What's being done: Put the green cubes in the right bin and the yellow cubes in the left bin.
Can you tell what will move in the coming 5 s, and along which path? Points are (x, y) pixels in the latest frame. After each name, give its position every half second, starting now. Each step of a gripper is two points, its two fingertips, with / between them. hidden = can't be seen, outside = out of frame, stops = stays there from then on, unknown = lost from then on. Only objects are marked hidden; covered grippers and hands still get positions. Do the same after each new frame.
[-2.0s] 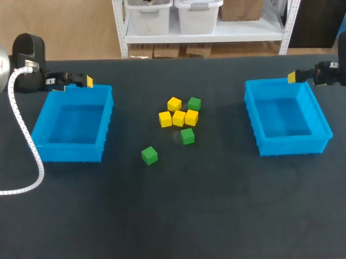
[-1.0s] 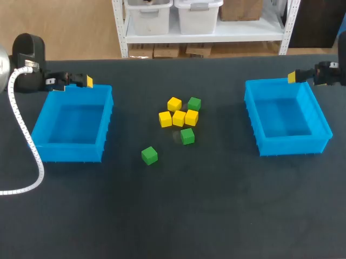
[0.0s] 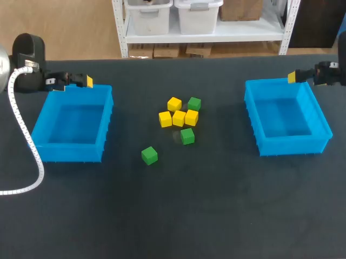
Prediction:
green cube: (195, 105) (195, 105) (195, 105) (195, 105) (195, 105) (195, 105) (195, 105) (195, 105) (195, 105) (195, 105) (205, 92)
robot's right gripper: (290, 80)/(314, 82) (290, 80)/(314, 82) (277, 65)/(302, 59) (240, 59)/(262, 44) (211, 68)/(229, 51) (198, 85)/(215, 69) (193, 94)/(210, 78) (190, 106)/(207, 89) (190, 106)/(207, 90) (190, 106)/(207, 90) (193, 106)/(203, 96)

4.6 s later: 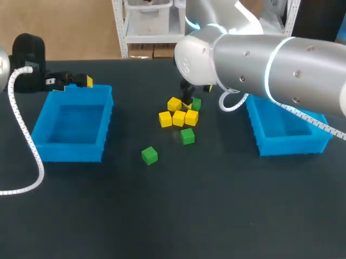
green cube: (195, 105) (208, 88) (222, 72) (246, 73) (285, 102) (266, 121) (263, 121) (263, 121) (263, 121) (263, 121) hidden
robot's right gripper: (190, 107)/(207, 91) (194, 104)/(203, 97) (200, 78)/(207, 72) (238, 64)/(247, 59) (277, 101)/(287, 98) (264, 101)/(286, 91) (208, 100)/(232, 84) (176, 120)/(200, 105) (178, 127)/(203, 114) (177, 140)/(202, 126) (184, 138)/(194, 133)

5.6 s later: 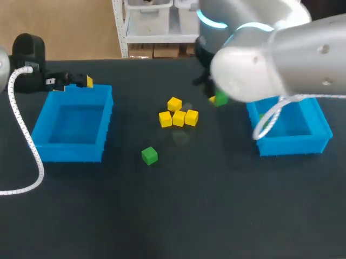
green cube: (221, 98) (272, 106) (277, 111) (277, 112) (278, 113) hidden hidden hidden hidden hidden (278, 113)
green cube: (150, 156) (150, 156) (150, 156) (150, 156) (150, 156) (150, 156) (150, 156) (150, 156) (150, 156) (161, 136) (174, 112)
robot's right gripper: (213, 100)/(223, 95) (270, 106)/(282, 104) (265, 101)/(288, 95) (219, 90)/(245, 75) (171, 104)/(193, 85) (160, 123)/(183, 104) (151, 141)/(176, 123) (143, 155)/(168, 136) (137, 161)/(161, 142) (150, 151)/(159, 145) (162, 117)/(170, 111)

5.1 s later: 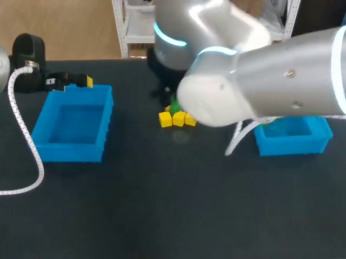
green cube: (177, 107) (232, 85) (268, 86) (270, 97) (263, 104) stops
robot's left gripper: (64, 89)/(90, 85) (64, 89)/(90, 85) (64, 88)/(90, 85) (64, 89)/(90, 85) (64, 89)/(90, 85) (69, 74)/(94, 77) (111, 70)/(129, 85) (136, 87)/(147, 109) (150, 96)/(160, 118) (155, 105)/(164, 126) (159, 108)/(168, 130)
robot's right gripper: (168, 108)/(177, 102) (225, 84)/(236, 81) (269, 85)/(280, 86) (272, 82)/(287, 84) (262, 80)/(294, 82) stops

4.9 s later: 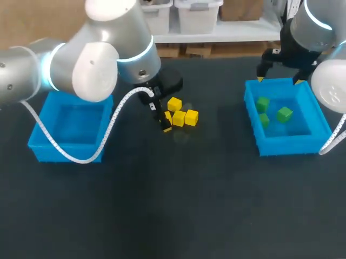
yellow cube: (165, 119) (162, 111) (159, 104) (122, 82) (76, 92) (60, 118) (60, 125) stops
robot's left gripper: (158, 108)/(167, 129) (160, 115)/(167, 134) (159, 116)/(162, 124) (127, 78)/(133, 84) (64, 84)/(73, 89) (46, 93)/(70, 106) (102, 78)/(120, 98) (145, 87)/(163, 105) (158, 83)/(179, 99) (159, 89)/(183, 102) (165, 93)/(188, 106)

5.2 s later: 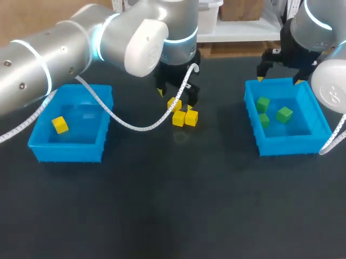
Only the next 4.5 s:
yellow cube: (174, 105) (174, 105) (173, 100) (149, 106) (112, 121) (74, 135) (64, 139) stops
robot's left gripper: (164, 95)/(188, 108) (163, 97)/(186, 109) (170, 101)/(178, 105) (146, 81)/(154, 84) (87, 80)/(97, 82) (60, 103)/(80, 109) (98, 84)/(121, 100) (147, 91)/(158, 114) (160, 103)/(157, 128) (175, 105)/(171, 128)

